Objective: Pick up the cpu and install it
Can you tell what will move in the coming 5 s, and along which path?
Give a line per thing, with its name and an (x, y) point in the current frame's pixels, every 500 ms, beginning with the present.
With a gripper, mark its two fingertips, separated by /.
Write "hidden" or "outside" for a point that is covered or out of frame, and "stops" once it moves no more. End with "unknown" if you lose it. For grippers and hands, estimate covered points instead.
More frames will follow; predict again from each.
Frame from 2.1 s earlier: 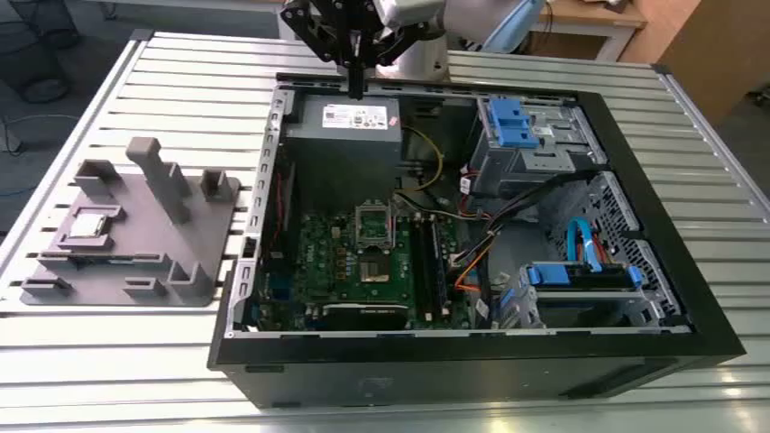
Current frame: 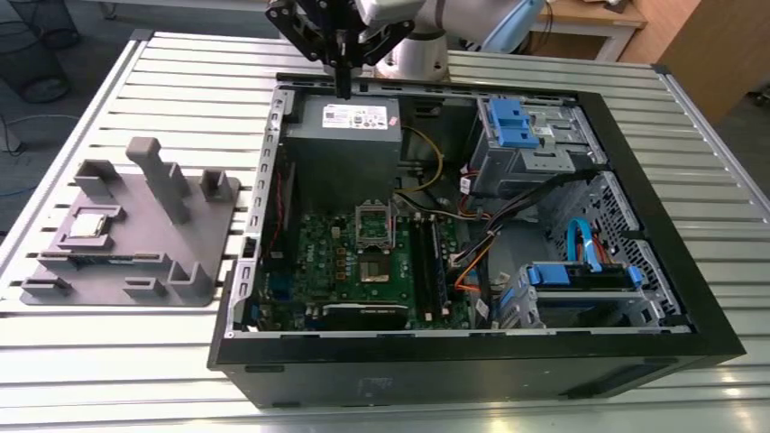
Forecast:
gripper: (348, 99)/(347, 99) (335, 99)/(335, 99) (320, 99)/(320, 99) (309, 99)/(308, 99) (300, 99)/(299, 99) (294, 99)/(293, 99) (293, 99)/(292, 99) (293, 99)/(292, 99) (289, 99)/(289, 99) (280, 99)/(280, 99) (270, 99)/(269, 98)

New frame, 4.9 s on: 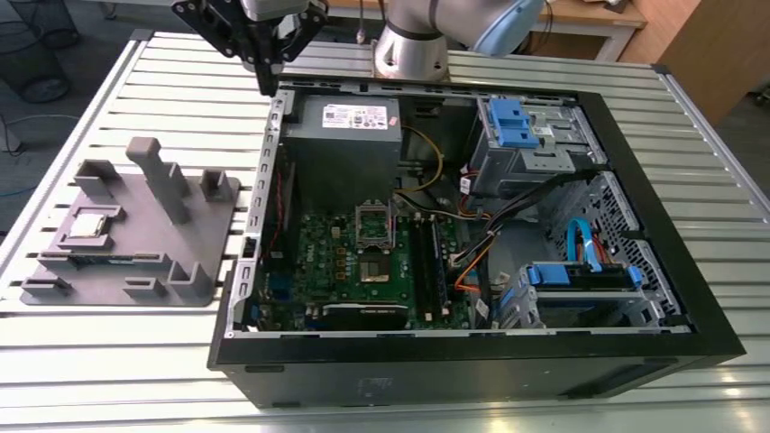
gripper: (272, 98)/(271, 98) (264, 98)/(264, 98) (262, 98)/(261, 98) (258, 98)/(257, 98) (258, 98)/(257, 98) (258, 98)/(257, 98) (250, 98)/(249, 98) (250, 98)/(249, 98) (249, 98)/(248, 98) (242, 98)/(242, 98) (233, 98)/(233, 98)

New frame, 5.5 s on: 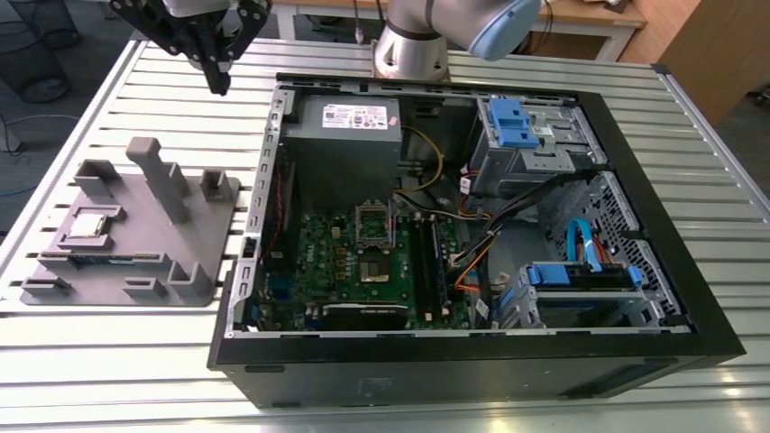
gripper: (224, 98)/(223, 98) (216, 98)/(215, 98) (209, 98)/(208, 98) (200, 98)/(200, 98) (192, 98)/(192, 98) (185, 98)/(185, 98) (181, 98)/(181, 98) (181, 98)/(180, 98) (179, 98)/(179, 98) (176, 98)/(175, 98) (171, 99)/(170, 99)

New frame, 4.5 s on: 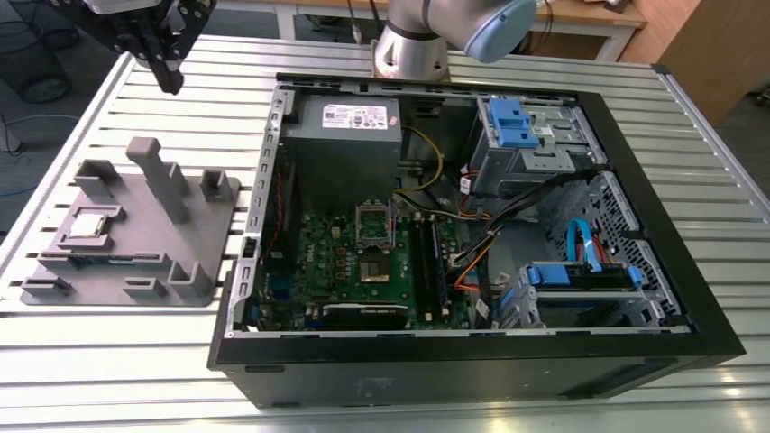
gripper: (176, 98)/(175, 98) (171, 99)/(170, 99) (166, 99)/(166, 99) (161, 99)/(161, 99) (154, 100)/(153, 100) (145, 101)/(145, 101) (136, 102)/(135, 102) (127, 104)/(126, 104) (118, 106)/(117, 106) (107, 109)/(107, 109) (98, 111)/(97, 111)

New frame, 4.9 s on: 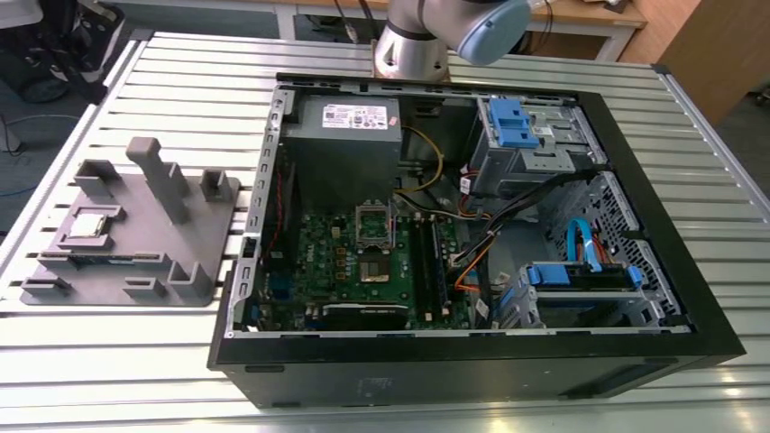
gripper: (100, 111)/(99, 111) (93, 114)/(93, 114) (90, 119)/(89, 119) (88, 125)/(87, 125) (86, 130)/(86, 130) (84, 135)/(83, 135) (81, 140)/(80, 140) (78, 145)/(78, 145) (75, 152)/(74, 152) (72, 158)/(72, 158) (71, 166)/(71, 166)

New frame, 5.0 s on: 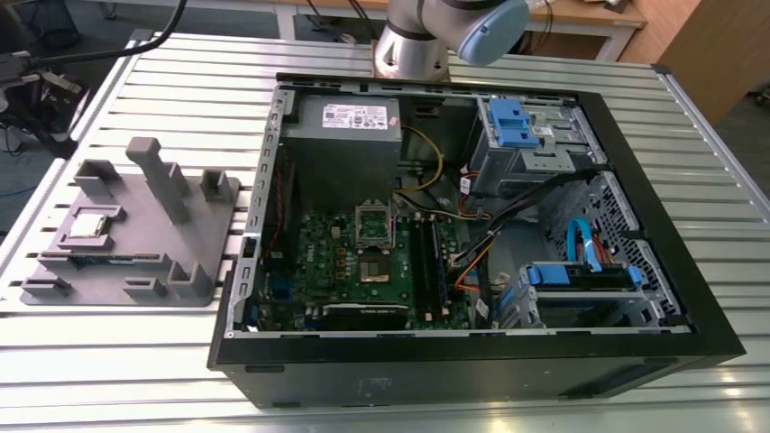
gripper: (71, 166)/(71, 166) (72, 175)/(72, 175) (73, 184)/(73, 184) (75, 192)/(74, 192) (77, 198)/(76, 198) (80, 202)/(79, 202) (80, 203)/(79, 203) (79, 204)/(78, 204) (77, 206)/(77, 206) (79, 210)/(79, 210) (80, 214)/(80, 214)

